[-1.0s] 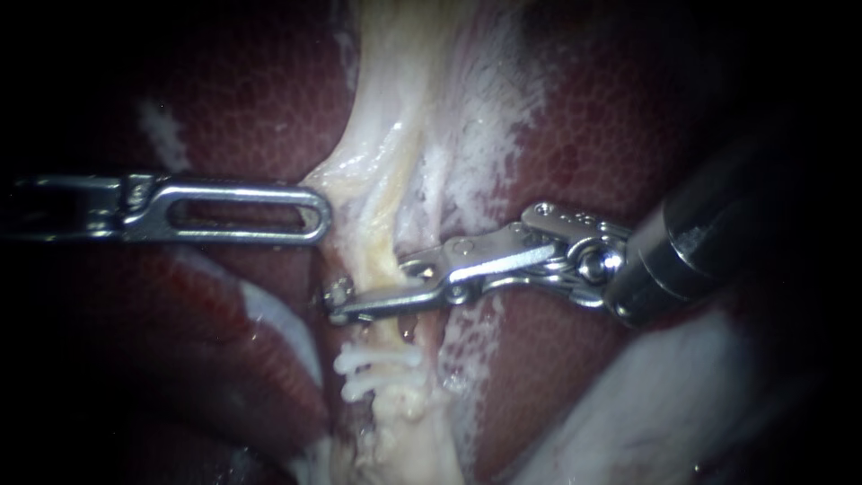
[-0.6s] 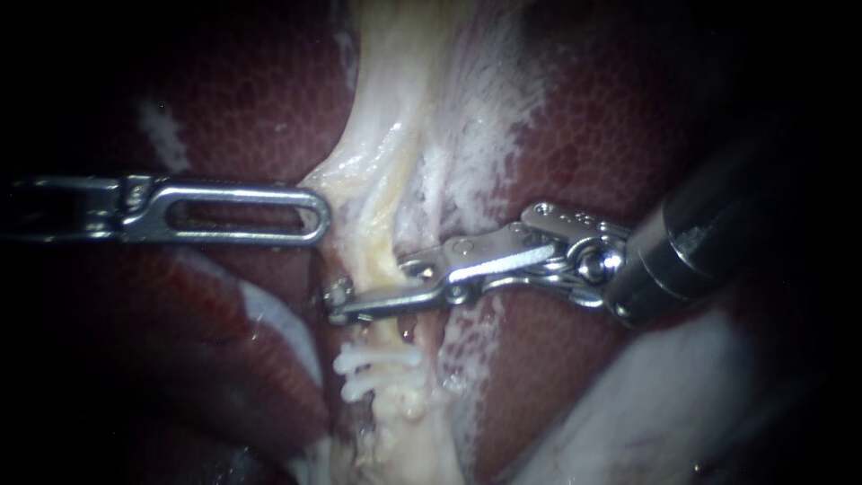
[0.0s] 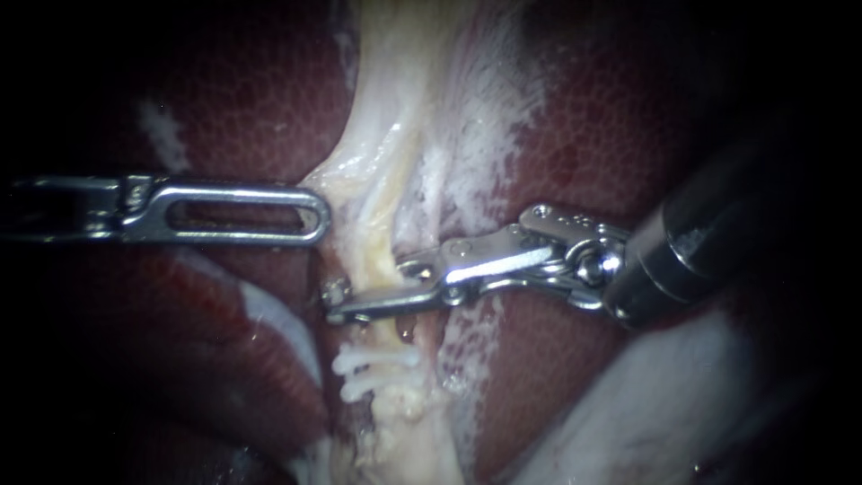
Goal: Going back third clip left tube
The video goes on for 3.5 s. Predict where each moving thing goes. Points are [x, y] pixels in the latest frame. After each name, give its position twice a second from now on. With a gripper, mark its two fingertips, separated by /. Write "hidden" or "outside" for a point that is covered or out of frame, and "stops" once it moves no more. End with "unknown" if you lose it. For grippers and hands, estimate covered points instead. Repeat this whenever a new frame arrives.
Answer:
white surgical clip: [377, 295] [374, 284] [376, 283] [376, 286] [376, 287] [380, 287] [400, 285] [412, 283]
pale gallbladder neck and duct: [384, 202] [382, 199] [382, 199] [382, 201] [382, 201] [386, 201] [401, 204] [411, 206]
left gripper: [330, 217]/[323, 220] [330, 217]/[323, 220] [329, 217]/[322, 220] [329, 217]/[322, 220] [329, 217]/[322, 220] [334, 218]/[327, 220] [361, 222]/[353, 224] [388, 229]/[380, 230]
right gripper: [326, 291]/[329, 318] [329, 269]/[342, 350] [335, 268]/[357, 353] [433, 257]/[455, 342] [499, 231]/[513, 323] [523, 223]/[540, 318] [526, 228]/[543, 324] [528, 232]/[544, 327]

